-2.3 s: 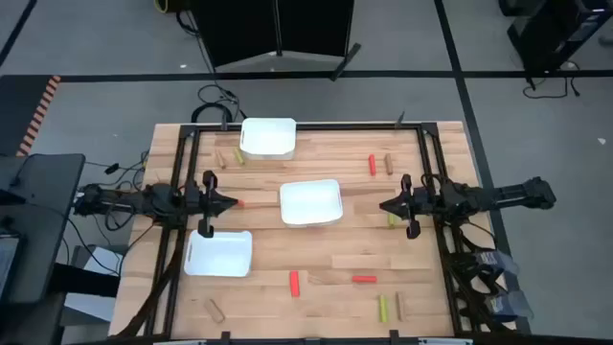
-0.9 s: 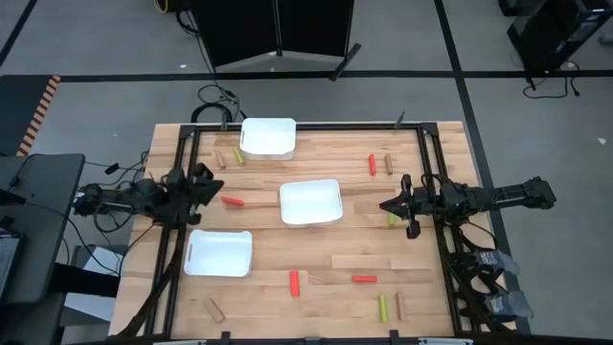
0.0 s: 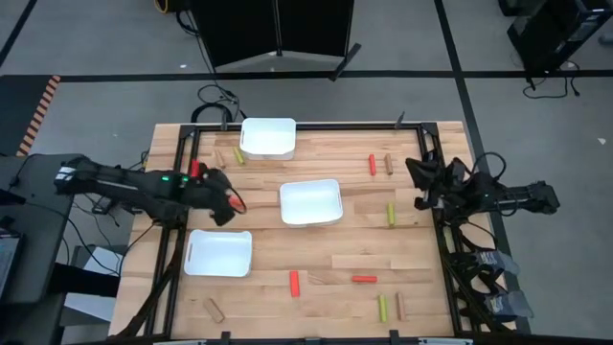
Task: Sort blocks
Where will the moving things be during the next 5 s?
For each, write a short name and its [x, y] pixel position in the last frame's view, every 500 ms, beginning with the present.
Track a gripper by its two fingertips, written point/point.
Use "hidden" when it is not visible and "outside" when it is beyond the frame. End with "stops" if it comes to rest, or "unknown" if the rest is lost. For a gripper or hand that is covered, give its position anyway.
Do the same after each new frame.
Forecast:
red block: [233, 201] [233, 201] [233, 201] [233, 201] hidden hidden hidden hidden hidden [229, 252] [229, 252]
robot's left gripper: [226, 189]/[231, 197] [233, 193]/[234, 208] [232, 190]/[233, 204] [234, 194]/[236, 207] [234, 197]/[235, 209] [236, 200]/[237, 203] [242, 201]/[242, 205] [223, 247]/[222, 251] [222, 245]/[224, 261] [250, 208]/[256, 227] [269, 164]/[279, 182]
robot's right gripper: [405, 161]/[406, 158] [388, 159]/[388, 157] [386, 160]/[386, 158] [386, 160]/[386, 158] [386, 160]/[386, 158] [386, 160]/[386, 158] [385, 162]/[385, 160] [377, 165]/[378, 163] [356, 167]/[359, 163] [385, 191]/[392, 188] [383, 211]/[400, 206]

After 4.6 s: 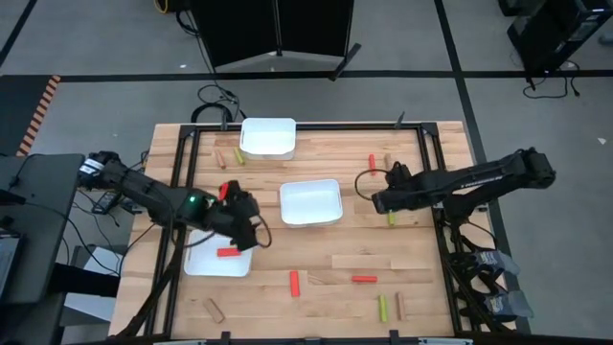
green block: [391, 214] hidden hidden hidden hidden [296, 136] [277, 137] [269, 138] stops
robot's left gripper: [256, 200]/[263, 220] [264, 155]/[275, 173] [233, 139]/[244, 156] [232, 140]/[242, 156] [223, 132]/[234, 144] [225, 132]/[235, 145] [226, 135]/[236, 148] [215, 146]/[230, 151] [205, 148]/[219, 152] [210, 150]/[226, 152] [212, 160]/[228, 159]
robot's right gripper: [390, 194]/[398, 191] [381, 214]/[398, 208] [384, 218]/[397, 215] [385, 211]/[389, 210] [327, 160]/[330, 158] [284, 132]/[286, 129] [270, 129]/[280, 121] [306, 125]/[317, 115] [339, 153]/[348, 143] [337, 161]/[346, 150] [337, 162]/[346, 150]

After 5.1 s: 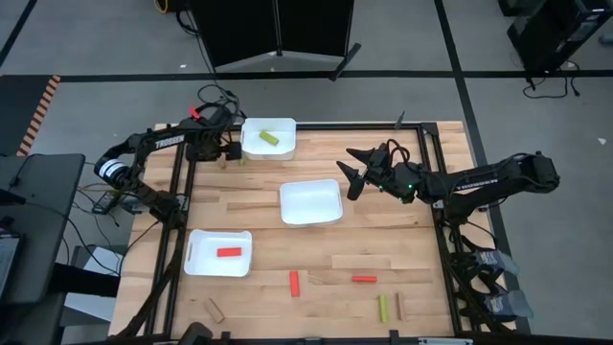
plain wooden block: [220, 159] [220, 159] [220, 159] [220, 159] [220, 159] [220, 159] hidden [262, 142] hidden [313, 209] [314, 210]
robot's left gripper: [212, 159]/[228, 159] [211, 159]/[227, 158] [214, 161]/[227, 160] [217, 166]/[229, 164] [219, 165]/[227, 164] [221, 163]/[225, 163] [219, 156]/[223, 156] [263, 151]/[266, 153] [303, 187]/[305, 190] [298, 177]/[305, 185] [262, 158]/[270, 166]

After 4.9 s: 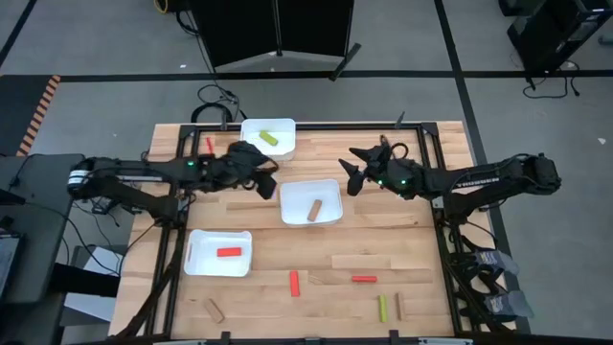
robot's left gripper: [268, 159]/[276, 167] [250, 161]/[257, 168] [244, 159]/[252, 164] [242, 155]/[251, 160] stops
robot's right gripper: [339, 160]/[349, 150] [336, 163]/[347, 154] [337, 154]/[348, 146] [331, 151]/[341, 141] [325, 164]/[334, 155] [344, 154]/[355, 146] [359, 157]/[371, 152] [362, 159]/[375, 155] [364, 161]/[378, 158] [364, 168]/[377, 164] [365, 168]/[369, 167]

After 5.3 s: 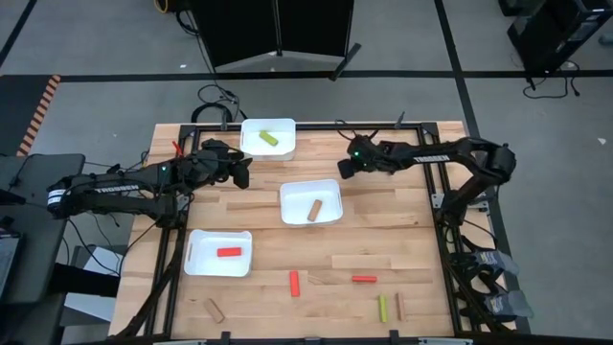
red block: hidden [296, 170] [260, 209] [229, 252] [231, 260] stops
robot's left gripper: [244, 153]/[253, 159] [242, 143]/[251, 147] [243, 138]/[251, 142] [245, 141]/[253, 146] [242, 150]/[250, 155] [229, 146]/[236, 156] [223, 145]/[225, 160] [218, 135]/[225, 146] [221, 135]/[224, 145] [225, 143]/[229, 152] [227, 142]/[234, 151]
robot's right gripper: [351, 162]/[354, 161] [292, 170]/[294, 167] [242, 213]/[242, 209] [228, 257]/[227, 250] [232, 239]/[230, 218] [298, 189]/[303, 174] [329, 180]/[336, 166] stops

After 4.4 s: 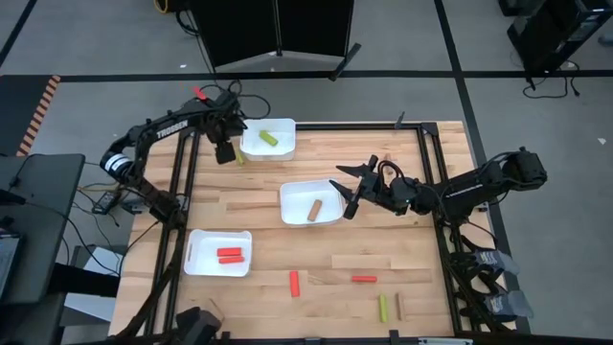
robot's left gripper: [224, 140]/[228, 150] [227, 143]/[233, 154] [228, 149]/[230, 151] [230, 151]/[230, 151] [231, 148]/[233, 150] [231, 140]/[232, 141] [227, 149]/[229, 152] [231, 150]/[234, 162] stops

